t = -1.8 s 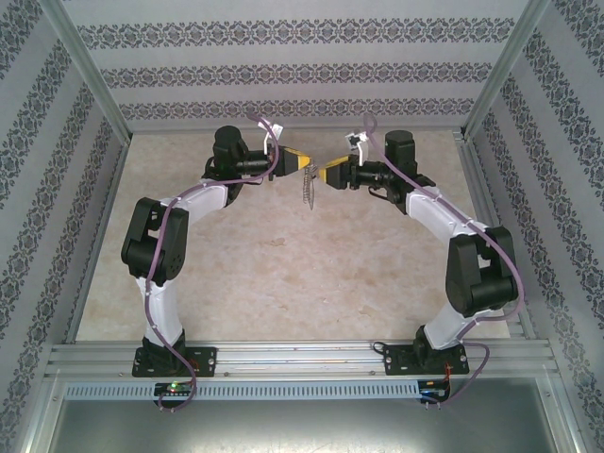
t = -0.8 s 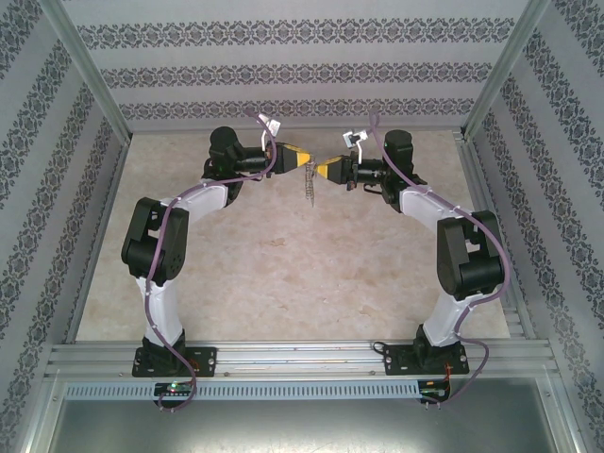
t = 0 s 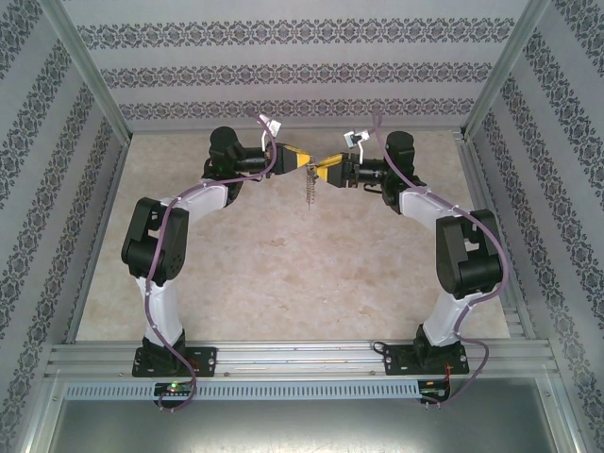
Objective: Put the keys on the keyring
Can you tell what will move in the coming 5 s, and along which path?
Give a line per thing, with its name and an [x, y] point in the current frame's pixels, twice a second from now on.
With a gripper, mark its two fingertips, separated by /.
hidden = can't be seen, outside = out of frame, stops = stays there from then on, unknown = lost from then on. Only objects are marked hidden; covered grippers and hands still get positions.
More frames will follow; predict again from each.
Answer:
metal keyring plate with rings: [311, 185] [309, 184] [309, 183] [309, 184] [309, 184] [306, 184] [304, 183] [301, 183] [296, 184] [293, 186] [290, 188]
robot's right gripper: [317, 171]/[319, 166] [317, 170]/[317, 169] [318, 179]/[318, 179] [327, 175]/[329, 170] [313, 174]/[314, 168] [314, 174]/[314, 174] [311, 178]/[311, 178] [311, 176]/[311, 176] [309, 172]/[309, 172] [305, 172]/[305, 172] [303, 172]/[303, 172]

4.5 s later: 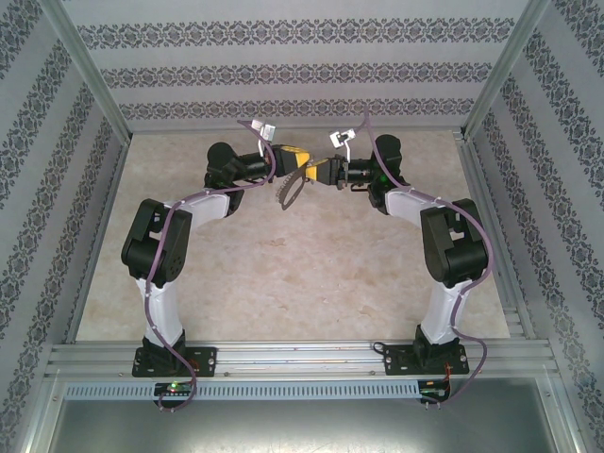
metal keyring plate with rings: [293, 186] [290, 188] [312, 183] [315, 183] [312, 185] [312, 185] [315, 182] [317, 183] [318, 186] [314, 191] [310, 195]
black-headed key: [310, 175] [310, 176] [317, 170] [318, 171] [319, 173] [319, 173] [318, 172] [321, 174] [325, 176] [319, 182] [312, 187]
robot's left gripper: [308, 155]/[308, 155] [309, 155]/[309, 155] [312, 157]/[312, 157] [312, 157]/[312, 157] [312, 157]/[312, 157] [312, 156]/[312, 156] [311, 156]/[311, 157] [285, 144]/[298, 163] [269, 151]/[288, 173] [286, 154]/[295, 169] [293, 171]/[297, 178]
robot's right gripper: [305, 172]/[305, 172] [303, 172]/[303, 172] [317, 174]/[317, 172] [339, 166]/[340, 164] [322, 156]/[323, 154] [319, 159]/[319, 159] [319, 159]/[319, 158] [323, 166]/[324, 166] [325, 162]/[326, 162] [313, 171]/[313, 170] [309, 174]/[310, 174]

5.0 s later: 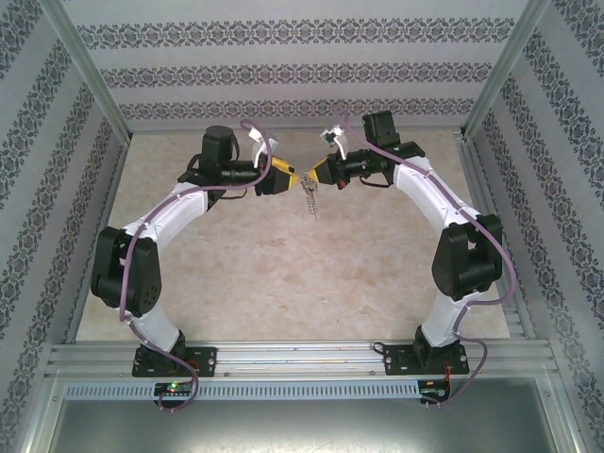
metal keyring plate with rings: [310, 195] [306, 197] [304, 208] [301, 231] [301, 236] stops
black-headed key: [312, 187] [309, 188] [315, 201] [329, 228] [332, 233] hidden hidden hidden hidden hidden hidden
robot's left gripper: [294, 171]/[297, 178] [298, 170]/[301, 177] [300, 176]/[303, 181] [301, 184]/[302, 184] [282, 162]/[298, 179] [251, 155]/[280, 170] [249, 159]/[278, 177] [252, 180]/[277, 190] [258, 187]/[281, 196] stops
robot's right gripper: [309, 175]/[310, 174] [305, 174]/[305, 173] [304, 175]/[304, 175] [308, 177]/[312, 175] [316, 207]/[327, 207] [325, 226]/[337, 225] [322, 227]/[335, 225] [324, 226]/[337, 225] [321, 231]/[331, 230] [322, 234]/[328, 233] [326, 235]/[327, 235]

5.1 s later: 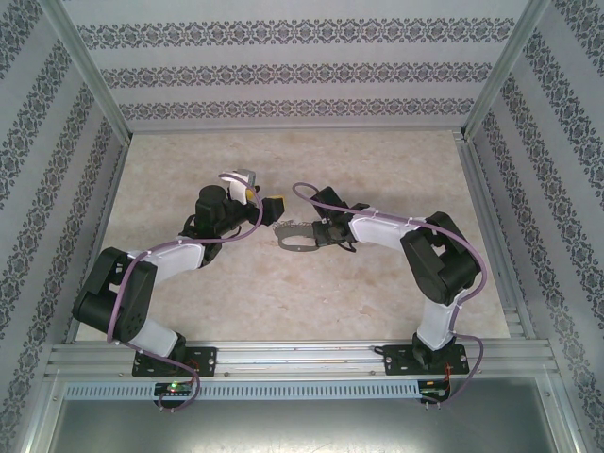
metal keyring plate with rings: [299, 236] [299, 223] [299, 210] [301, 212] [303, 218] [305, 217] [307, 210] [311, 211] [315, 210] [313, 201] [312, 195]
robot's left gripper: [260, 188]/[284, 198] [270, 185]/[288, 195] [283, 190]/[300, 203] [284, 190]/[299, 203] [288, 191]/[302, 209] [291, 196]/[304, 214] [295, 201]/[304, 215] [302, 202]/[307, 210] [309, 212]/[309, 212] [302, 203]/[302, 203] [307, 197]/[307, 197]
robot's right gripper: [326, 235]/[327, 235] [322, 204]/[323, 204] [314, 190]/[315, 190] [316, 192]/[317, 192] [317, 195]/[318, 195] [316, 195]/[317, 195] [317, 193]/[317, 193] [312, 196]/[313, 196] [314, 193]/[315, 193] [328, 191]/[339, 188] [312, 203]/[321, 198]

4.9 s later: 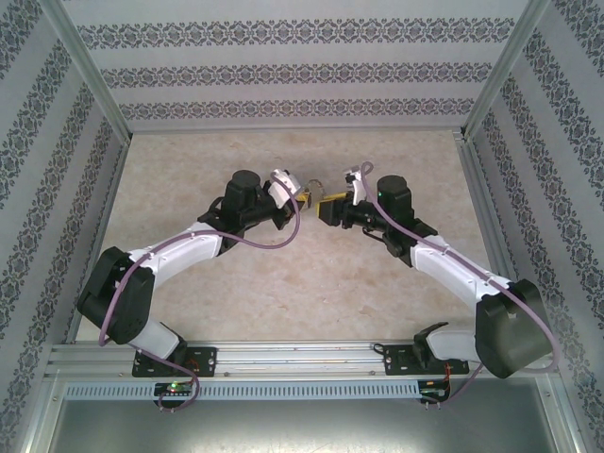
robot's right gripper: [315, 205]/[325, 200] [311, 197]/[321, 192] [314, 196]/[315, 196] [315, 200]/[321, 197] [324, 195]/[328, 193] [314, 194]/[318, 194] [310, 192]/[314, 193] [311, 191]/[314, 191] [311, 189]/[314, 190] [316, 190]/[320, 191] [310, 190]/[314, 190]

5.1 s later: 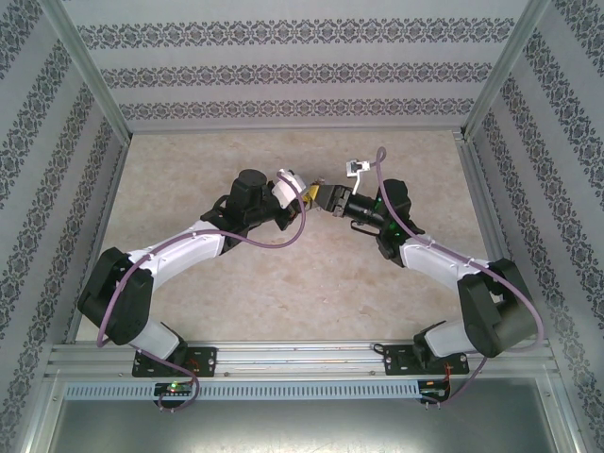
black-headed key: [311, 196] [312, 196] [313, 198] [311, 197] [313, 197] [314, 196] [316, 194] [319, 189] [323, 184] stops
robot's left gripper: [308, 198]/[308, 198] [308, 198]/[308, 198] [308, 198]/[308, 198] [308, 198]/[308, 198] [308, 197]/[308, 197] [308, 196]/[308, 196] [308, 194]/[308, 194] [307, 189]/[313, 198] [297, 179]/[313, 200] [298, 151]/[313, 164] [302, 162]/[311, 167]
robot's right gripper: [310, 189]/[313, 189] [311, 188]/[312, 188] [311, 188]/[313, 188] [311, 187]/[312, 187] [311, 185]/[314, 186] [312, 185]/[313, 186] [313, 185]/[313, 185] [319, 181]/[319, 181] [326, 174]/[327, 174] [324, 174]/[324, 174] [322, 171]/[322, 171]

